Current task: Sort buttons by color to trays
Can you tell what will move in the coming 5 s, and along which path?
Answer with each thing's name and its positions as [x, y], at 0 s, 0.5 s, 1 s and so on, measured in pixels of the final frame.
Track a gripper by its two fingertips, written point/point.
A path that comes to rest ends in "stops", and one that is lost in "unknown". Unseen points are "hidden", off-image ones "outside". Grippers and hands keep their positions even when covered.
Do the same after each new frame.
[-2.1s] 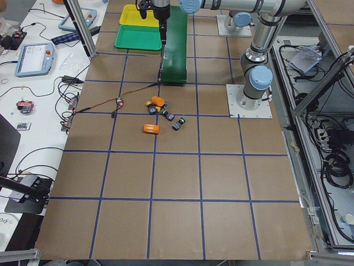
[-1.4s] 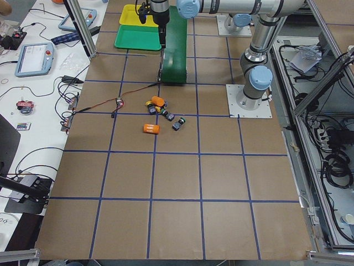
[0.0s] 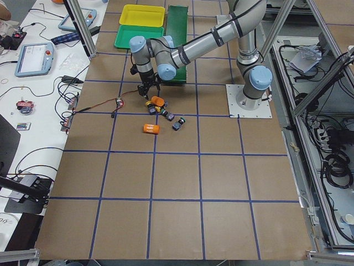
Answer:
plain orange cylinder: [158, 101] [158, 101] [158, 100] [165, 85] [171, 71] [175, 65] [176, 66] [176, 67] hidden hidden hidden
robot's left gripper: [150, 107]/[160, 99] [151, 107]/[161, 99] [155, 104]/[160, 99] [158, 89]/[164, 85] [167, 67]/[174, 65] [173, 66]/[180, 65] [173, 68]/[181, 67] [171, 68]/[182, 66] [167, 70]/[180, 67] [167, 90]/[179, 82] [158, 109]/[166, 97]

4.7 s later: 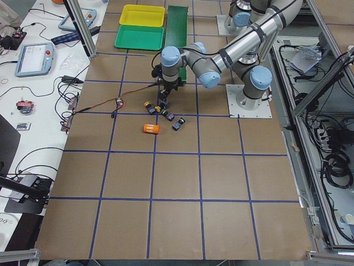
orange cylinder with white print: [151, 129] [151, 129] [151, 129] [151, 129] [153, 117] [155, 100] [163, 87] [172, 73] [178, 64] [177, 65] hidden
robot's left gripper: [165, 101]/[175, 91] [154, 117]/[160, 104] [149, 129]/[152, 116] [151, 133]/[153, 121] [152, 130]/[154, 123] [152, 105]/[155, 99] [164, 71]/[170, 67] [176, 65]/[183, 62] [174, 65]/[181, 64] [173, 67]/[182, 65] [167, 62]/[181, 61]

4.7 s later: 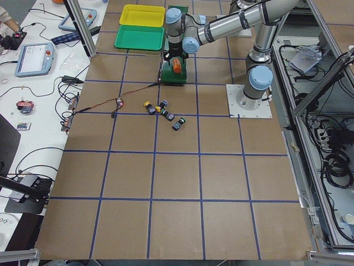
orange cylinder with white print: [177, 66] hidden hidden hidden hidden [175, 55] [175, 53] [175, 52] [176, 50] hidden hidden
yellow push button: [150, 108] [150, 108] [150, 108] [150, 108] [150, 108] [150, 108] [151, 105] [161, 87] [170, 68] [175, 63] [177, 65]
robot's left gripper: [171, 65]/[182, 64] [165, 64]/[179, 61] [153, 76]/[165, 69] [146, 96]/[157, 87] [147, 111]/[156, 100] [146, 114]/[154, 104] [148, 113]/[152, 107] [153, 94]/[155, 88] [169, 68]/[169, 63] [178, 66]/[177, 61] [177, 67]/[175, 58]

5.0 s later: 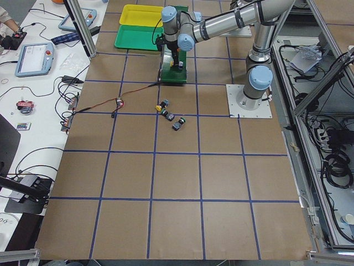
plain orange cylinder: hidden hidden [178, 20] [178, 19] [178, 17] [178, 16] [178, 14] [179, 13] [179, 11] stops
orange cylinder with white print: hidden hidden [176, 40] [176, 39] [176, 37] [176, 35] [176, 33] [176, 31] hidden hidden hidden
yellow push button: [177, 65] [177, 62] [177, 60] [178, 57] [178, 55] [178, 53] [178, 51] [178, 49] hidden hidden hidden
yellow push button: [162, 105] [162, 105] [162, 105] [162, 105] [162, 105] [162, 105] [162, 105] [162, 105] [164, 95] [168, 81] [171, 68]
robot's left gripper: [177, 67]/[175, 58] [165, 81]/[164, 70] [157, 102]/[154, 91] [162, 109]/[156, 99] [167, 110]/[161, 100] [168, 112]/[162, 103] [168, 107]/[162, 98] [167, 109]/[161, 100] [162, 107]/[160, 103] [162, 95]/[161, 90] [172, 72]/[172, 67]
robot's right gripper: outside outside outside outside outside outside outside outside [179, 5]/outside [177, 13]/[177, 6] [176, 23]/[176, 15]

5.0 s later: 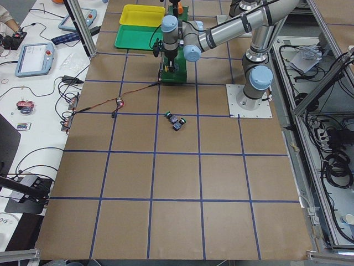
plain orange cylinder: [179, 8] hidden hidden hidden hidden hidden hidden [172, 2] stops
yellow push button: hidden hidden hidden hidden [178, 37] [175, 30] [165, 19] [154, 14] [151, 14] [148, 15] [147, 17]
yellow push button: [171, 68] [174, 67] [177, 65] [179, 64] hidden hidden [179, 57] [179, 54] [179, 52] [179, 50] hidden
green push button: [171, 117] [171, 117] [171, 117] [171, 117] [171, 117] [171, 117] [171, 117] [171, 117] [171, 117] [171, 117] [172, 107]
robot's left gripper: [172, 72]/[172, 67] [179, 66]/[179, 61] [177, 67]/[177, 59] [172, 65]/[172, 54] [170, 93]/[170, 80] [164, 115]/[167, 102] [161, 123]/[166, 110] [169, 122]/[174, 109] [171, 122]/[176, 110] [172, 122]/[178, 111] [172, 120]/[175, 114]
robot's right gripper: [176, 23]/[176, 15] [177, 29]/[178, 21] [176, 34]/[177, 26] [176, 39]/[177, 31] [178, 41]/[179, 35] [177, 36]/[178, 33] [165, 20]/[166, 17] [151, 17]/[152, 14] [147, 16]/[148, 13] stops

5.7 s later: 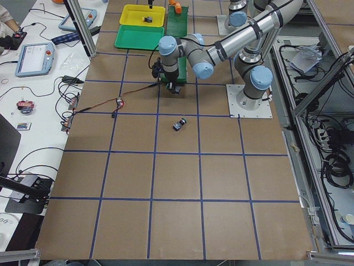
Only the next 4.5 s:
yellow push button: hidden hidden hidden hidden hidden hidden [180, 34] [180, 32] [180, 31] [175, 22]
green push button: [174, 89] [177, 79] [179, 70] [181, 64] [180, 63] [180, 62] [180, 60] [179, 57] [179, 55] [179, 53]
robot's left gripper: [173, 94]/[174, 89] [180, 69]/[180, 64] [183, 68]/[183, 63] [180, 70]/[179, 65] [174, 66]/[173, 57] [173, 83]/[170, 71] [177, 111]/[171, 99] [177, 122]/[169, 110] [182, 129]/[175, 118] [182, 132]/[176, 123]
robot's right gripper: [150, 9]/[152, 2] [164, 1]/outside [172, 5]/outside [175, 10]/[176, 2] [177, 15]/[178, 8] [178, 21]/[178, 14] [179, 27]/[178, 21] [181, 31]/[181, 24] [182, 33]/[182, 29] [177, 26]/[177, 22]

